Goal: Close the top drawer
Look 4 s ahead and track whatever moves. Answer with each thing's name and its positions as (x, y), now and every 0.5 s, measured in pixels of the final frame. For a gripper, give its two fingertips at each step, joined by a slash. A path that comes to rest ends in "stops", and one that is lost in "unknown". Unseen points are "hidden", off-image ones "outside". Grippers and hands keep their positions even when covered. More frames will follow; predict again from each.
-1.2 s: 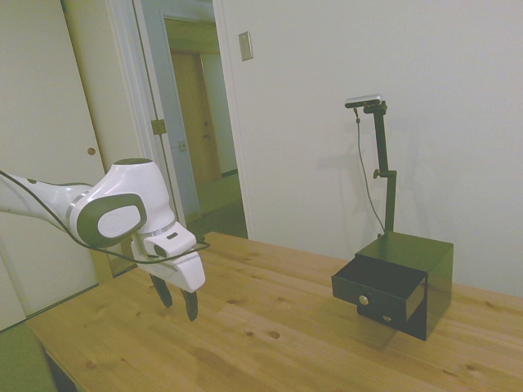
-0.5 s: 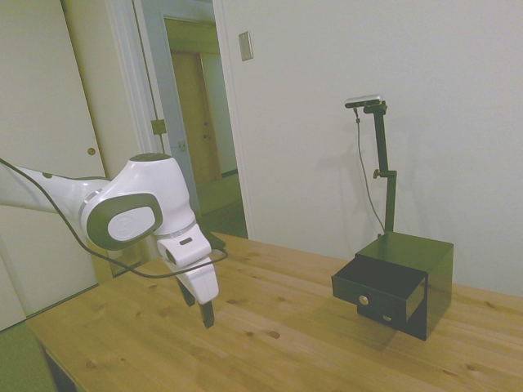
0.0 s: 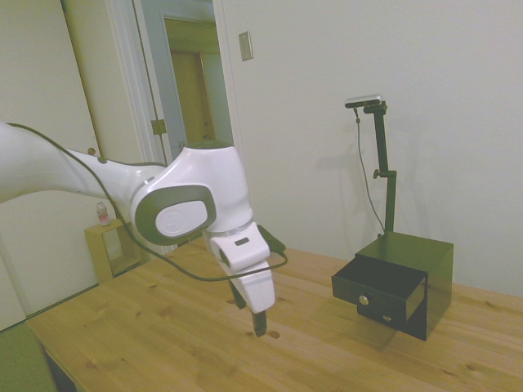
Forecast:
black drawer with brass knob: (381, 285) (381, 285) (381, 285) (381, 285) (381, 285) (384, 282) (390, 275) (397, 268) (401, 264)
gripper: (267, 331)/(249, 305) (325, 335)/(298, 311) (349, 324)/(319, 304) (352, 324)/(328, 308) (347, 308)/(338, 302) (351, 296)/(351, 295) (365, 287)/(365, 287) (374, 277)/(374, 277) (379, 269)/(379, 269)

